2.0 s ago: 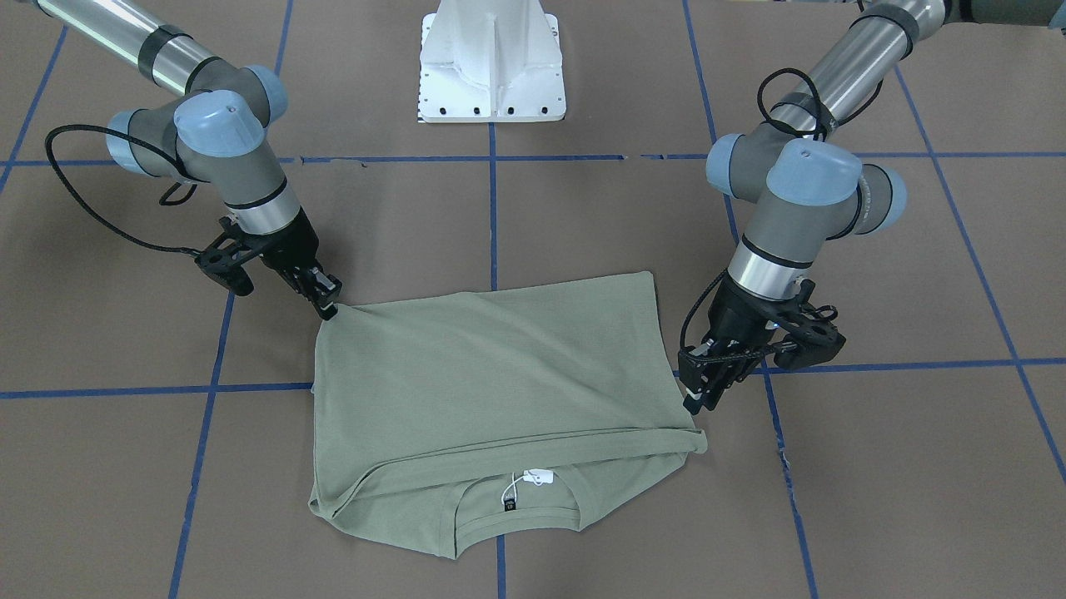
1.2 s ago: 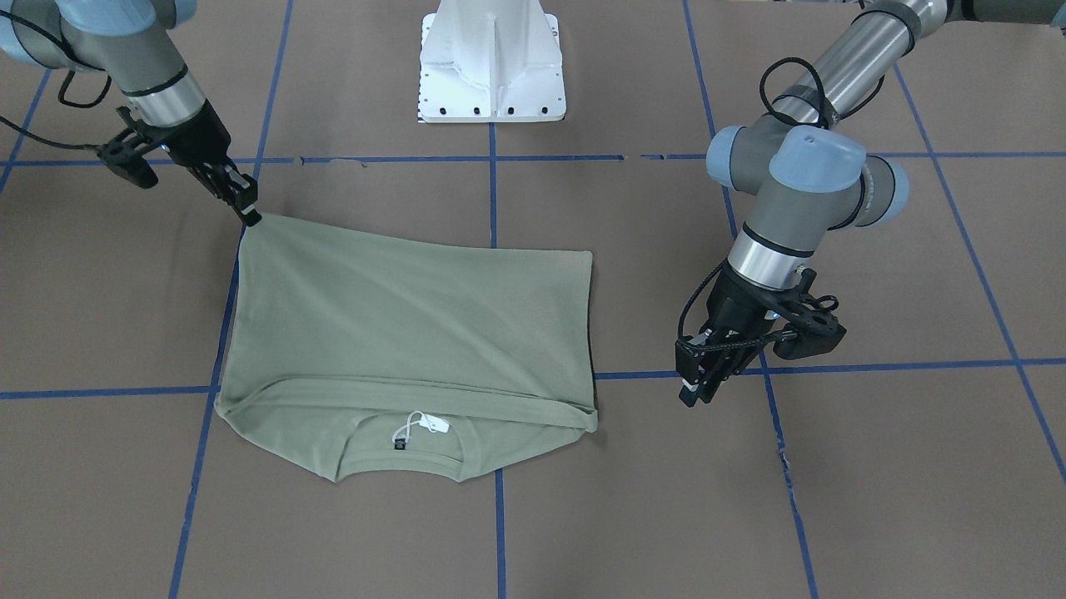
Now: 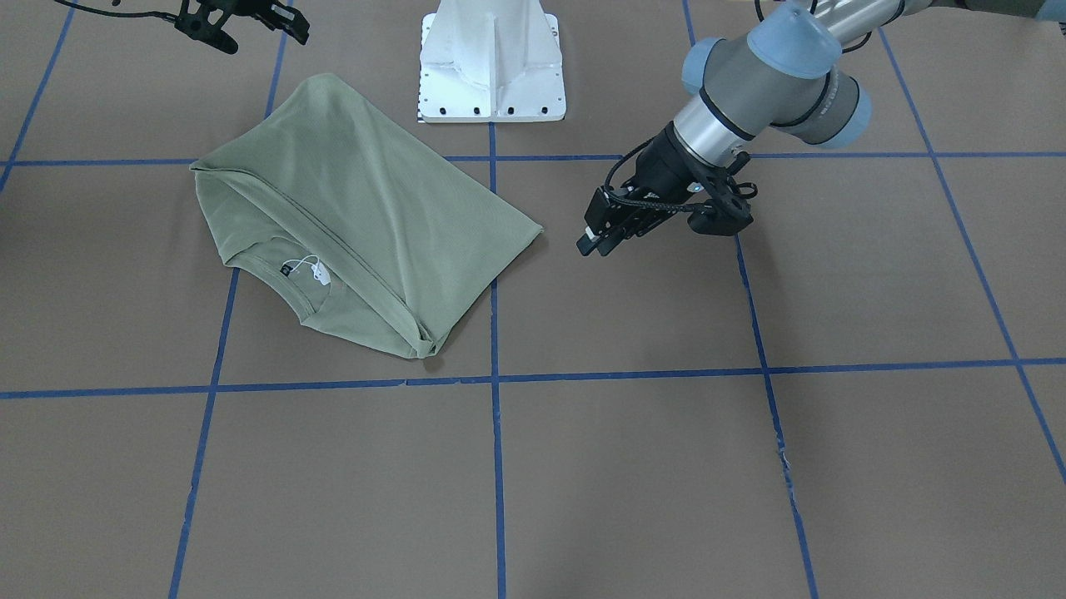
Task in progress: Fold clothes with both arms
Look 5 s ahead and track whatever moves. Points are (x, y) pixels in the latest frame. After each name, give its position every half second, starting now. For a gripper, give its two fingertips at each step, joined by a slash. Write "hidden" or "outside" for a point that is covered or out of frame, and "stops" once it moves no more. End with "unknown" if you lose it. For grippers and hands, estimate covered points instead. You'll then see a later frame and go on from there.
green T-shirt: (356, 218) (356, 218) (356, 218) (356, 218) (356, 218) (356, 218) (397, 239) (430, 272) (453, 306) (475, 338) (480, 344)
robot's left gripper: (600, 257)/(583, 256) (558, 220)/(538, 221) (548, 215)/(524, 218) (545, 222)/(521, 226) (543, 229)/(520, 233) (543, 234)/(524, 238) (567, 267)/(566, 267) (613, 366)/(611, 366) (613, 480)/(612, 481) (620, 468)/(606, 470) (655, 398)/(636, 398)
robot's right gripper: (304, 39)/(279, 27) (298, 91)/(258, 69) (274, 179)/(239, 158) (268, 195)/(233, 173) (269, 198)/(234, 176) (275, 210)/(240, 189) (276, 212)/(241, 191) (270, 217)/(236, 195) (271, 227)/(238, 206) (318, 241)/(279, 222) (409, 218)/(353, 215)

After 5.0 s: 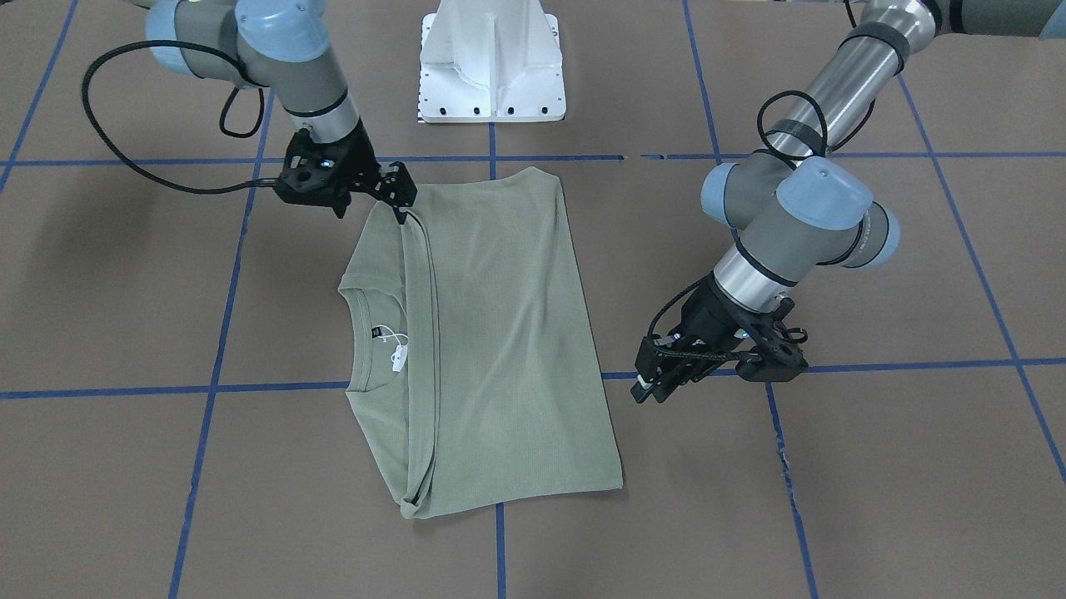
robot's left gripper: (657, 397)/(638, 397) (672, 393)/(653, 393) (679, 391)/(661, 392) (678, 391)/(661, 392) stops
robot's right gripper: (413, 216)/(357, 215) (429, 202)/(376, 219) (429, 199)/(380, 220) (418, 203)/(394, 214) (392, 206)/(391, 207) (361, 197)/(360, 198) (372, 192)/(344, 199) (403, 195)/(348, 196) (403, 204)/(360, 186) (409, 197)/(371, 177) (404, 205)/(369, 186)

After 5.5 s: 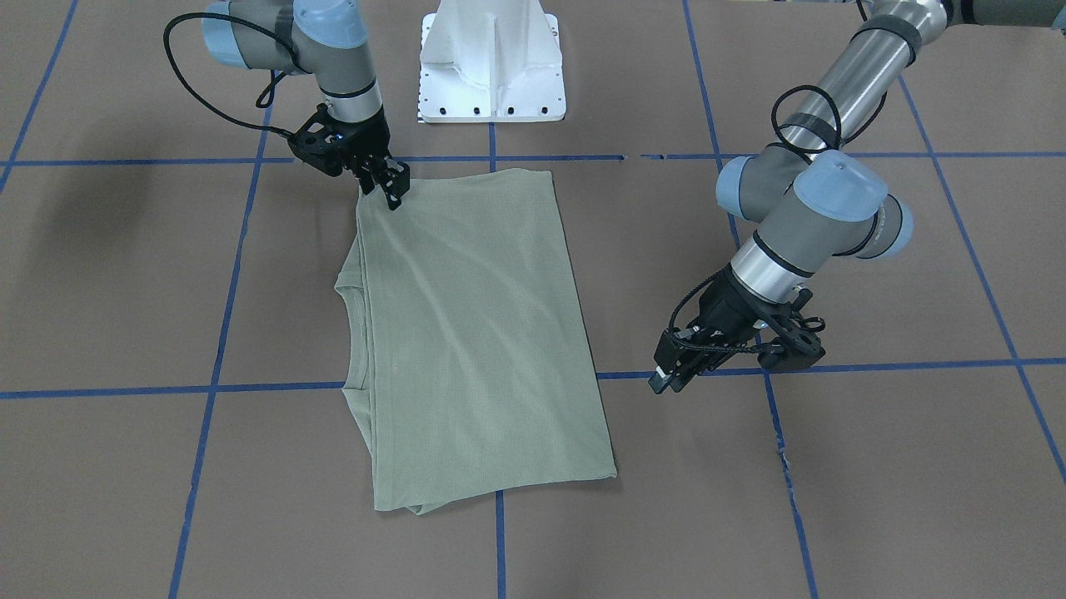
green T-shirt: (473, 339) (473, 339) (473, 339) (473, 339) (473, 339) (473, 339) (473, 339) (473, 338) (473, 329) (473, 311) (472, 296)
robot's left gripper: (670, 389)/(653, 391) (671, 389)/(654, 391) (662, 368)/(645, 369) (604, 272)/(590, 274) (562, 197)/(550, 201) (557, 187)/(543, 192) (553, 179)/(538, 184) (551, 178)/(538, 182) (544, 180)/(544, 180) (542, 168)/(541, 168) (560, 139)/(560, 139)
robot's right gripper: (395, 207)/(370, 193) (385, 201)/(382, 200) (388, 196)/(385, 195) (388, 193)/(385, 192) (387, 193)/(385, 191) (388, 193)/(385, 191) (389, 192)/(386, 190) (390, 189)/(387, 187) (390, 188)/(387, 187) (394, 180)/(391, 178) (394, 145)/(392, 144)

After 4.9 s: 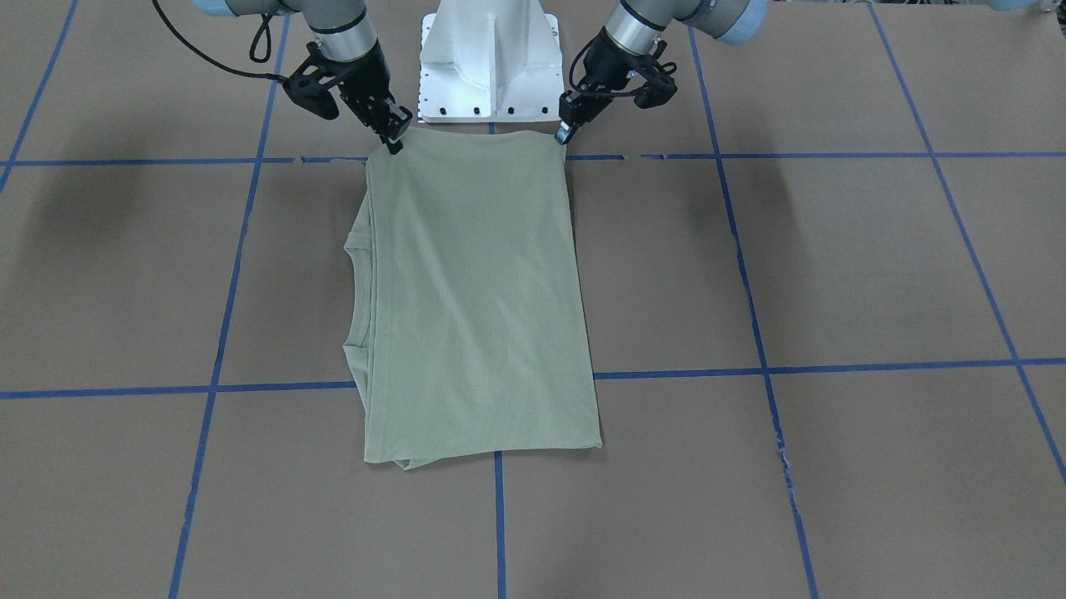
green T-shirt: (473, 298) (470, 289) (468, 281) (467, 291) (468, 328) (468, 337) (467, 343) stops
robot's left gripper: (558, 144)/(557, 144) (558, 121)/(558, 121) (544, 109)/(543, 109) (552, 160)/(552, 160) (566, 246)/(565, 246) (578, 322)/(578, 322) (590, 370)/(589, 370) (648, 433)/(629, 437) (710, 438)/(684, 439) (903, 410)/(874, 402) outside
robot's right gripper: (396, 152)/(394, 151) (394, 126)/(392, 125) (385, 127)/(383, 126) (374, 194)/(372, 192) (371, 274)/(368, 272) (381, 323)/(378, 321) (376, 361)/(373, 358) (315, 459)/(272, 443) (208, 481)/(142, 465) outside outside

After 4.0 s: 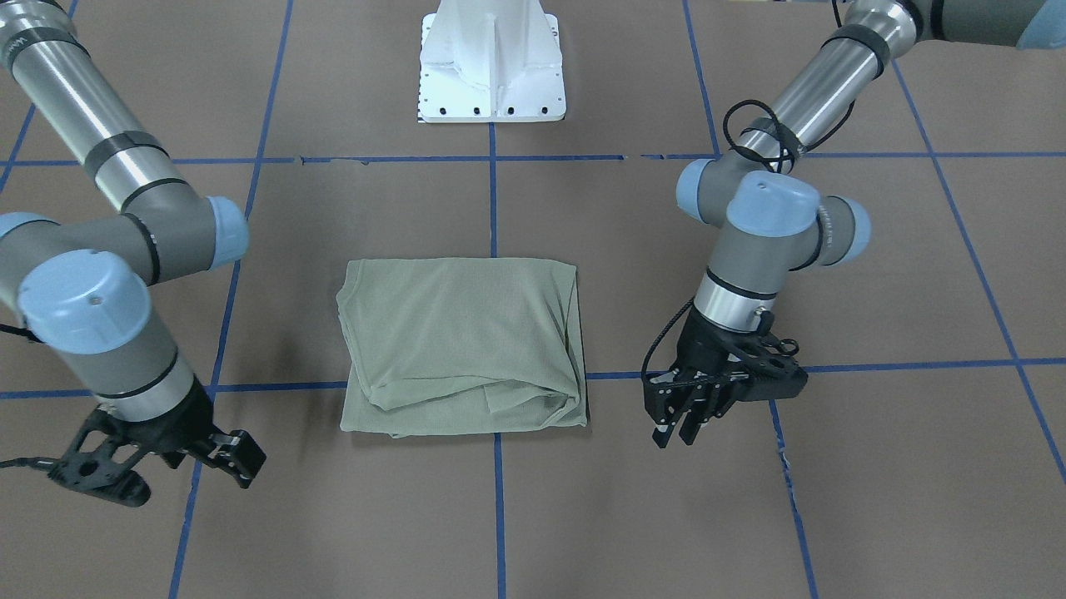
robot's left gripper: (718, 437)/(692, 438) (915, 408)/(887, 400) outside outside outside outside outside outside outside outside outside
robot's right gripper: (198, 480)/(131, 465) outside outside outside outside outside outside outside stops

